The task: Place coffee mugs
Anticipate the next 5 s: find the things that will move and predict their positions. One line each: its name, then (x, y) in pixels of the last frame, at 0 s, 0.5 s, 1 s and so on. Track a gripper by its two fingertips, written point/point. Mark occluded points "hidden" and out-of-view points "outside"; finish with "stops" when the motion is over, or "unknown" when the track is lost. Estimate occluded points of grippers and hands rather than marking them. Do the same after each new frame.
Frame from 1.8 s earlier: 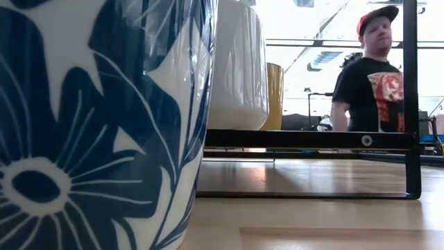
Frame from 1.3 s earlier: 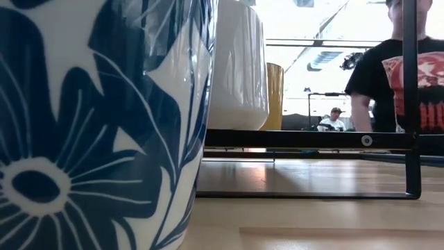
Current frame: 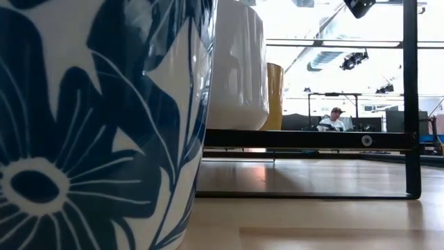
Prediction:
blue floral mug: (97, 115) (97, 115) (97, 115) (97, 115) (97, 114) (96, 114) (75, 111) (50, 108) (24, 104) hidden hidden

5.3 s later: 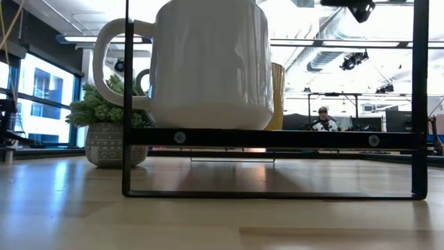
blue floral mug: hidden hidden (248, 0) (266, 13) (283, 25) (288, 37) (285, 48) (282, 59) (273, 66) (272, 73) (276, 78)
left gripper: outside outside outside outside (248, 17)/(255, 13) (246, 22)/(254, 19) (244, 30)/(252, 27) (243, 39)/(250, 36) (240, 44)/(248, 42) (242, 50)/(250, 48) (242, 52)/(255, 50)

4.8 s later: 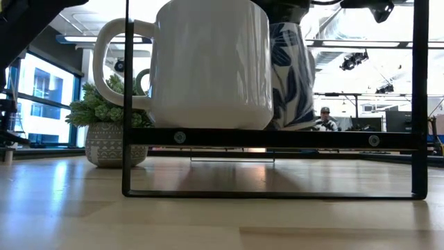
left gripper: (244, 53)/(252, 52) (240, 49)/(259, 47) (235, 44)/(267, 41) (230, 40)/(274, 36) outside outside outside outside outside outside outside

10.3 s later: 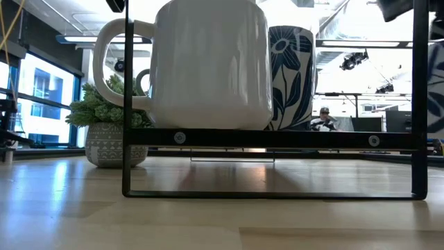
blue floral mug: (443, 90) (443, 94) (443, 115) (443, 129) stops
right gripper: outside outside (443, 99)/(443, 99) (443, 101)/(443, 101) (443, 89)/(443, 87) (417, 56)/(427, 49) (339, 19)/(364, 8) (282, 36)/(290, 36) (281, 48)/(291, 50) (277, 54)/(290, 56) (276, 57)/(284, 59)

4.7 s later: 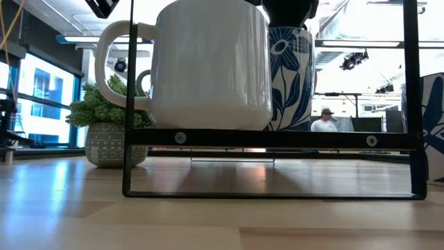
blue floral mug: (278, 80) (278, 80) (280, 80) (281, 83) (280, 86) stops
right gripper: (276, 56)/(289, 58) (276, 58)/(282, 60) (277, 59)/(282, 60) (279, 63)/(284, 65) (277, 68)/(282, 69) (279, 71)/(284, 72) (279, 71)/(289, 71) (253, 54)/(291, 61) outside outside outside

